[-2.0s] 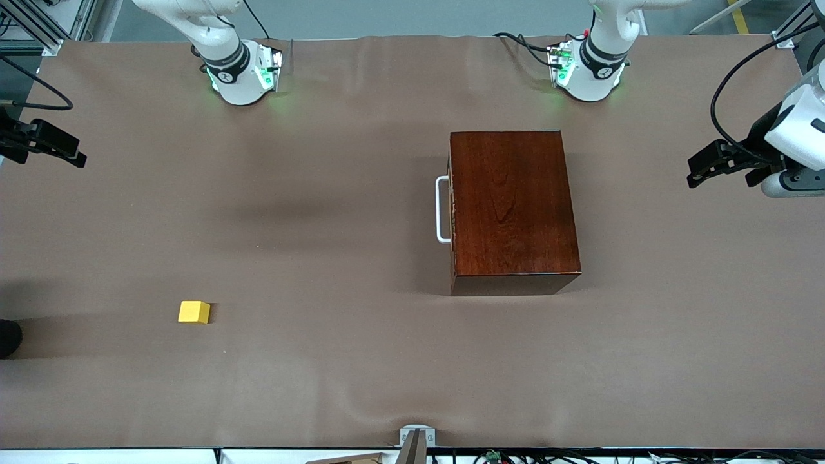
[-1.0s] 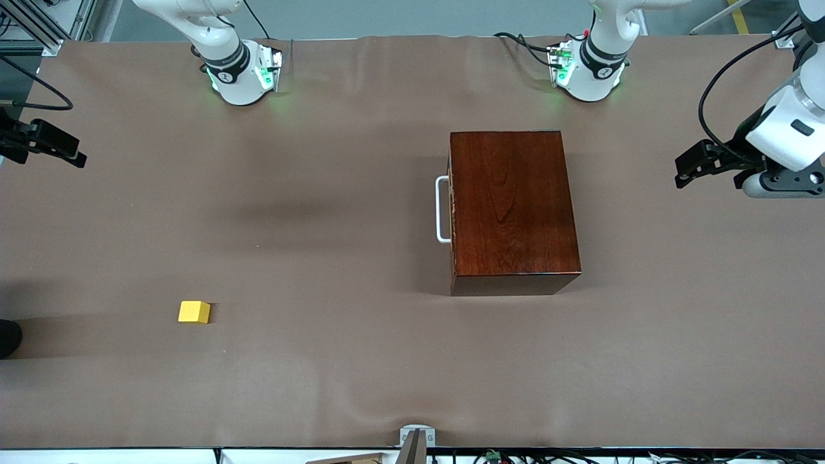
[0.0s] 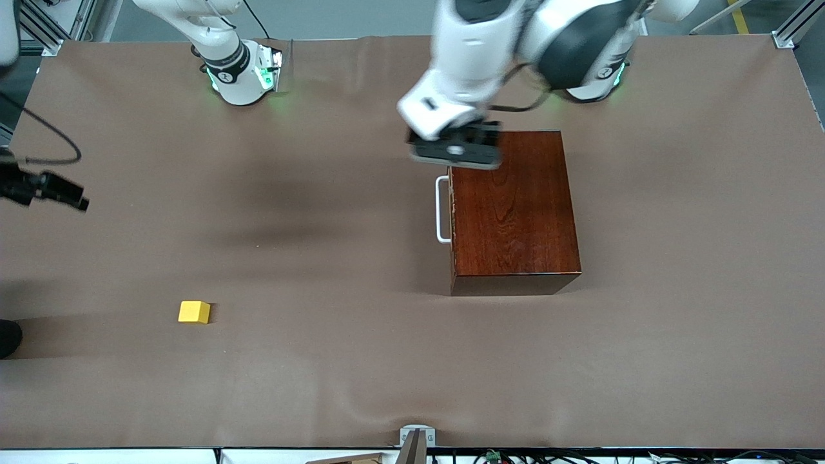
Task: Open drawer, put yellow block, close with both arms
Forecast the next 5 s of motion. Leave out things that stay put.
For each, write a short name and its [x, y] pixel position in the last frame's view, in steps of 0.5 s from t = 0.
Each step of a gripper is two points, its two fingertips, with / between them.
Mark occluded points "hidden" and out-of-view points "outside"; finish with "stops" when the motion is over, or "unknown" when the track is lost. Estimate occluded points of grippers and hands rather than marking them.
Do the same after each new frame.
wooden drawer with white handle: [503, 211] [503, 211] [503, 211] [502, 211] [501, 211] [497, 212] [479, 213] [467, 213] [450, 213] [441, 213] [434, 213]
robot's left gripper: [424, 153]/[471, 158] [398, 177]/[437, 179] [405, 194]/[441, 196] [406, 201]/[440, 203] [407, 204]/[441, 206] [397, 211]/[431, 213] [377, 214]/[412, 217] [365, 214]/[401, 218] [353, 210]/[389, 215] [340, 208]/[376, 214] [336, 207]/[374, 213]
robot's right gripper: [33, 203]/[85, 208] [13, 266]/[65, 273] [9, 267]/[61, 274] [14, 268]/[64, 276] [66, 280]/[110, 286] [119, 283]/[159, 286] [144, 289]/[181, 292] [156, 298]/[192, 300] [166, 297]/[201, 299] [172, 307]/[206, 308] [178, 308]/[211, 309]

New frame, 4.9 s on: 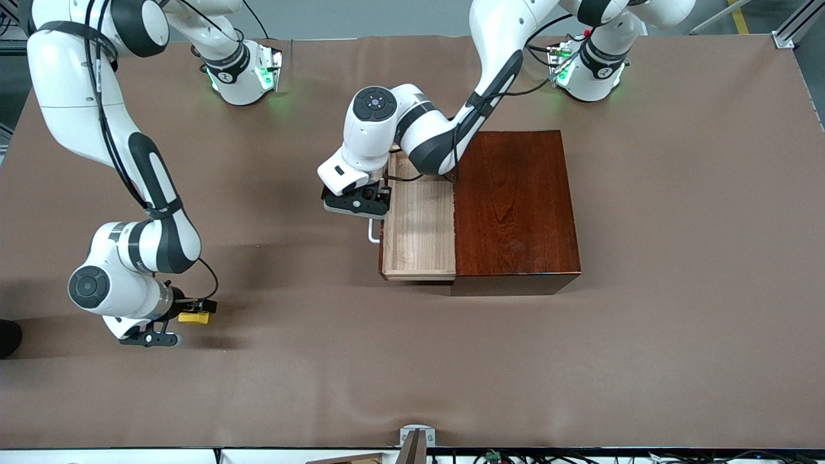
yellow block: [195, 312] [194, 314] [188, 320] [189, 310] [201, 286] [269, 260] [356, 228] [393, 217] [407, 217] [419, 218] [419, 218]
robot's left gripper: [334, 207]/[371, 213] [352, 209]/[393, 212] [448, 187]/[497, 180] [605, 185]/[655, 173] [674, 183]/[721, 174] [673, 190]/[720, 183] [670, 196]/[718, 189] [669, 196]/[717, 190] [653, 197]/[702, 194] stops
robot's right gripper: [177, 308]/[211, 309] [186, 309]/[206, 309] [177, 318]/[198, 316] [179, 310]/[202, 307] [184, 287]/[208, 279] [247, 265]/[265, 247] [351, 236]/[357, 212] [406, 215]/[403, 194] [405, 226]/[402, 206] [417, 229]/[413, 209] [422, 235]/[416, 202]

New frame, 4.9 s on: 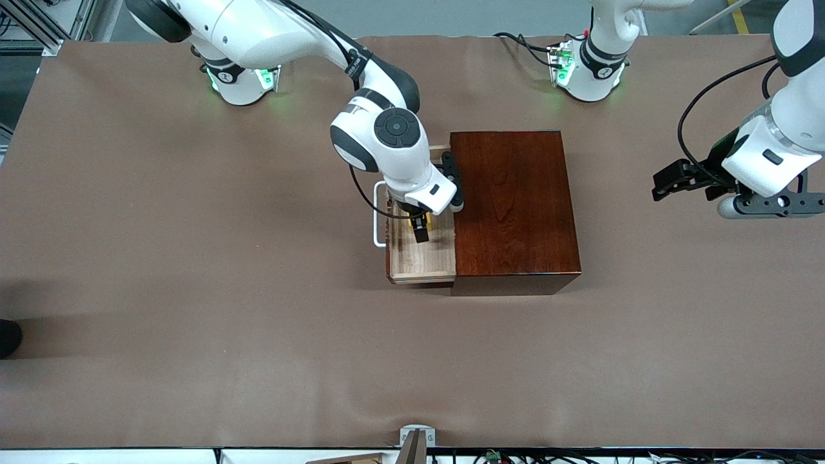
wooden drawer with white handle: [441, 213] [441, 213] [441, 213] [441, 213] [441, 213] [441, 213] [441, 213] [441, 213] [442, 213] [455, 213] [471, 212]
robot's left gripper: [656, 197]/[706, 196] [657, 197]/[706, 197] [651, 196]/[701, 196] [588, 169]/[642, 180] [454, 116]/[498, 144] [386, 121]/[414, 159] [374, 151]/[392, 187] [357, 185]/[370, 217] [366, 200]/[375, 233] [383, 200]/[390, 234] [420, 197]/[427, 231]
robot's right gripper: [422, 235]/[416, 201] [409, 229]/[408, 193] [340, 248]/[353, 209] [235, 260]/[269, 225] [156, 242]/[203, 224] [76, 217]/[125, 212] [47, 190]/[97, 187] [47, 171]/[97, 168] [41, 184]/[91, 184] [39, 190]/[89, 189] [42, 191]/[92, 191]

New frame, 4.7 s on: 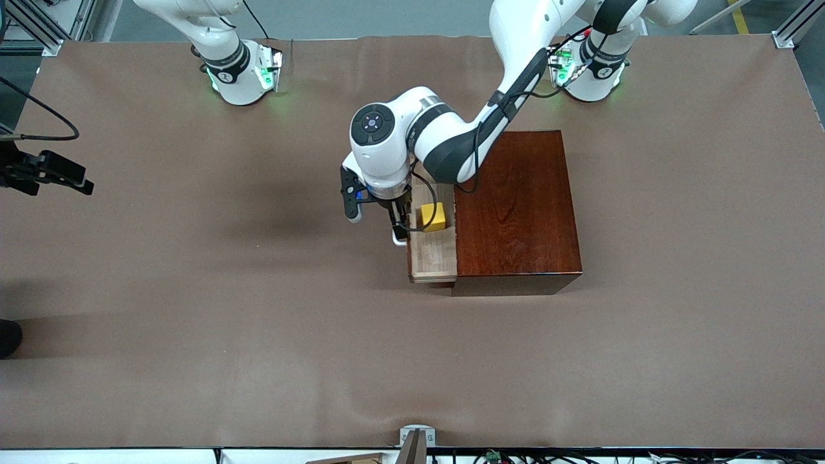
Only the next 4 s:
wooden drawer with white handle: [462, 213] [476, 212] [490, 212] [503, 211] stops
robot's left gripper: [395, 199]/[401, 232] [429, 196]/[436, 230] [442, 195]/[450, 229] [422, 193]/[443, 222] [476, 174]/[525, 183] [623, 209]/[677, 204] [676, 216]/[728, 216] [675, 201]/[727, 202] [675, 201]/[727, 202]

